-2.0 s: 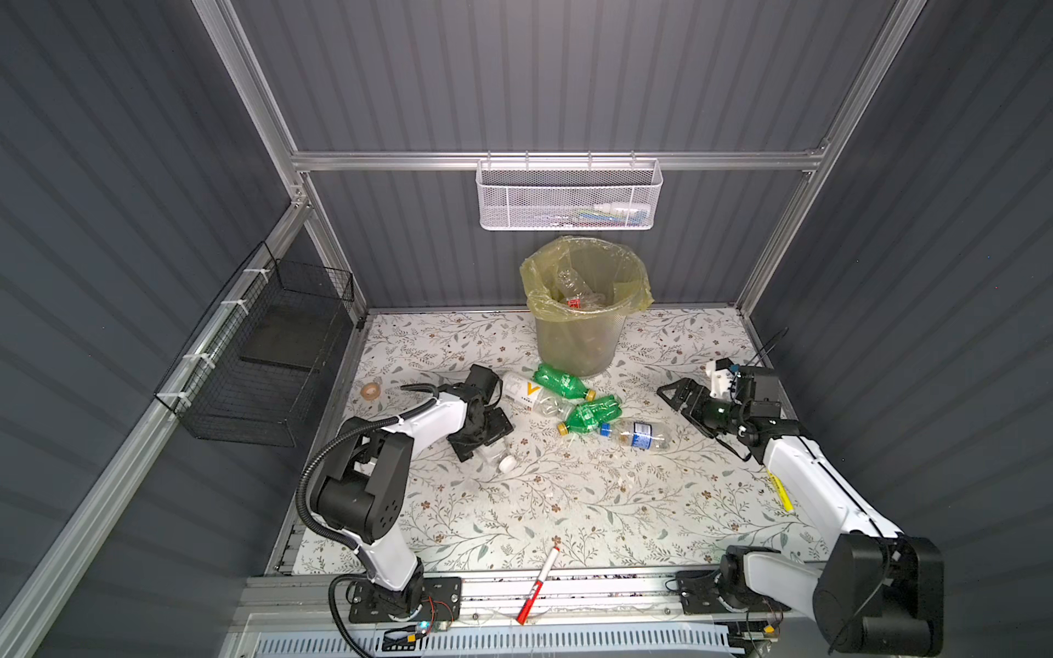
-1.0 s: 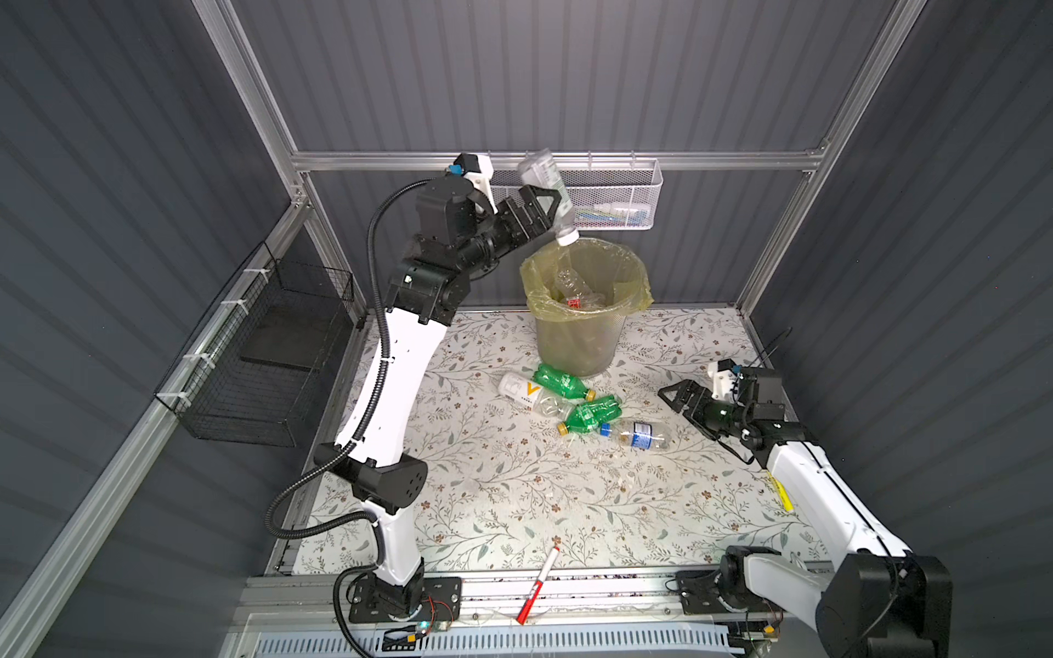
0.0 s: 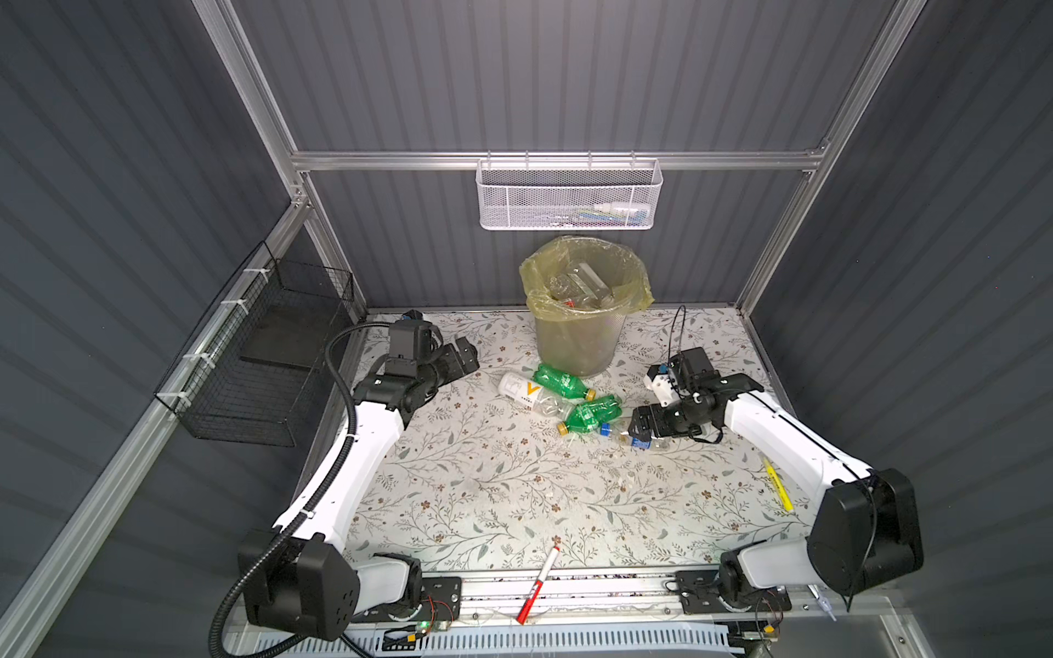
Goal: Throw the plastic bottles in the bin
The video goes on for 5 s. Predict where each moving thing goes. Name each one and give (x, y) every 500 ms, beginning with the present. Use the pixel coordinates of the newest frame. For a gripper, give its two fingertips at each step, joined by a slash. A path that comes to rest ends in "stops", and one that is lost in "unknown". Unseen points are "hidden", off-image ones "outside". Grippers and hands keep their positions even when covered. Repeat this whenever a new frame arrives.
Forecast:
clear bottle with blue cap and label: (635, 434) (635, 434) (636, 435) (637, 436) (676, 424) (676, 319) (592, 288) (579, 294) hidden hidden hidden
clear bottle with white label: (528, 393) (528, 393) (528, 393) (528, 393) (528, 393) (528, 393) (528, 393) (528, 393) (531, 396) (525, 401) (495, 416)
robot's left gripper: (437, 367)/(474, 349) (434, 375)/(469, 357) (438, 381)/(472, 364) (439, 383)/(473, 365) (446, 392)/(478, 374) (475, 418)/(505, 399) (492, 429)/(521, 409) (505, 420)/(531, 396) (514, 411)/(537, 383) (516, 407)/(532, 389) (488, 418)/(504, 401)
robot's right gripper: (631, 430)/(664, 425) (634, 449)/(662, 427) (627, 445)/(647, 419) (629, 446)/(641, 432) (660, 427)/(682, 428) (659, 322)/(680, 330) (661, 289)/(688, 308) (683, 373)/(716, 390) (680, 383)/(713, 400) (682, 381)/(713, 400) (676, 391)/(704, 412)

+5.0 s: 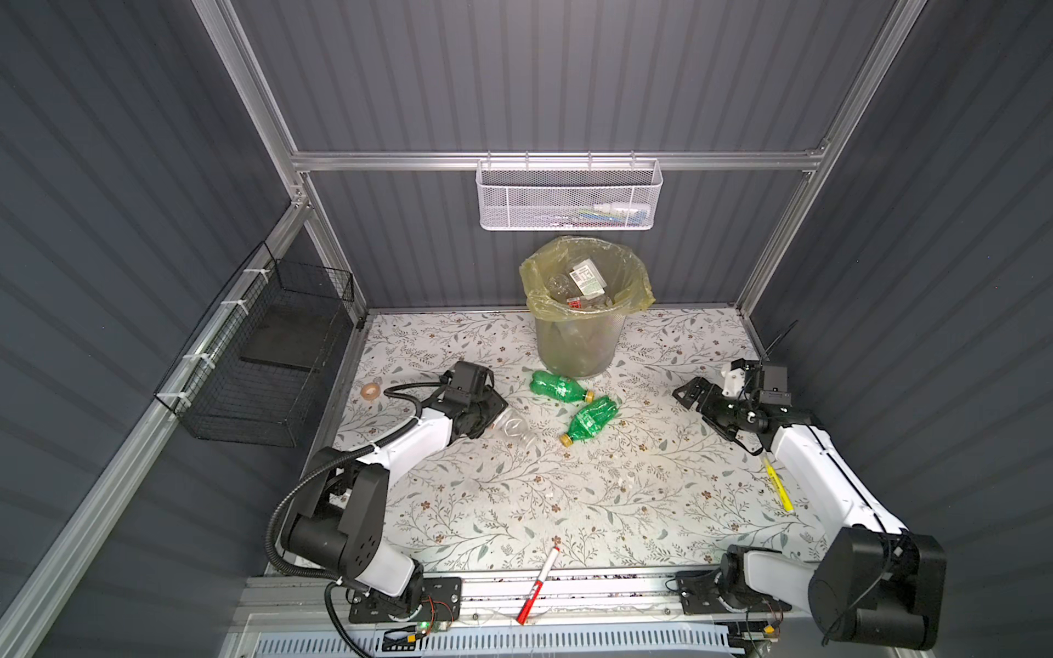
clear bottle with white label: (495, 416) (536, 362) (576, 307) (580, 296) stops
green bottle with yellow cap: (589, 419) (589, 419) (589, 419) (589, 419) (588, 422) (601, 432) (617, 443) (615, 399) (607, 340) (600, 282) (599, 270)
robot's left gripper: (488, 418)/(504, 401) (520, 195)/(545, 164) (443, 333)/(472, 306) (435, 410)/(465, 386) (435, 405)/(466, 383) (436, 408)/(467, 386) (437, 407)/(468, 386) (446, 411)/(475, 390) (480, 415)/(509, 396) (506, 414)/(534, 393) (548, 399)/(568, 369)
robot's right gripper: (676, 391)/(704, 412) (675, 393)/(701, 414) (663, 408)/(692, 425) (603, 406)/(633, 423) (580, 402)/(611, 419) (582, 407)/(607, 420) (602, 420)/(623, 431) (662, 437)/(684, 453) (640, 238)/(673, 257) (661, 354)/(692, 377) (670, 387)/(699, 412)

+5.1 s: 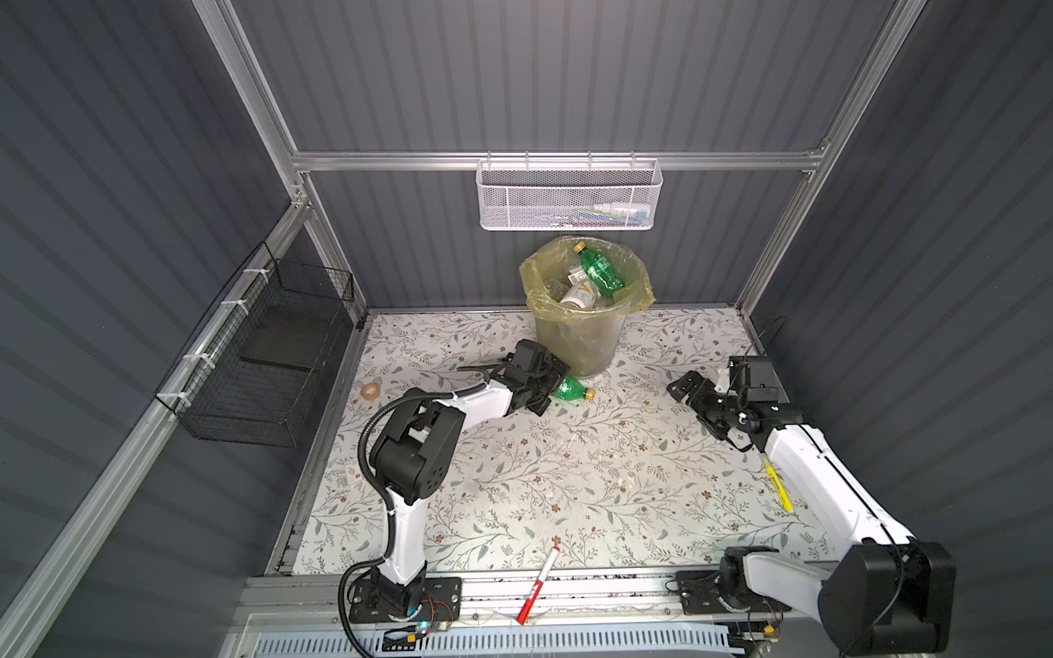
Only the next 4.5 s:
green bottle with yellow cap: (563, 387) (563, 387) (555, 393) (528, 375) (554, 228) (594, 274) (602, 283) stops
robot's left gripper: (551, 397)/(569, 367) (553, 392)/(567, 370) (548, 394)/(560, 379) (507, 411)/(521, 398) (531, 195)/(562, 168) (451, 323)/(488, 306) (398, 413)/(439, 401) (396, 418)/(435, 411) (398, 404)/(437, 397) (400, 403)/(438, 397)
robot's right gripper: (670, 386)/(698, 411) (668, 389)/(693, 415) (674, 393)/(697, 420) (673, 398)/(696, 425) (674, 398)/(696, 425) (676, 405)/(700, 432) (708, 389)/(743, 410) (712, 394)/(751, 408) (695, 386)/(734, 391) (694, 384)/(733, 388)

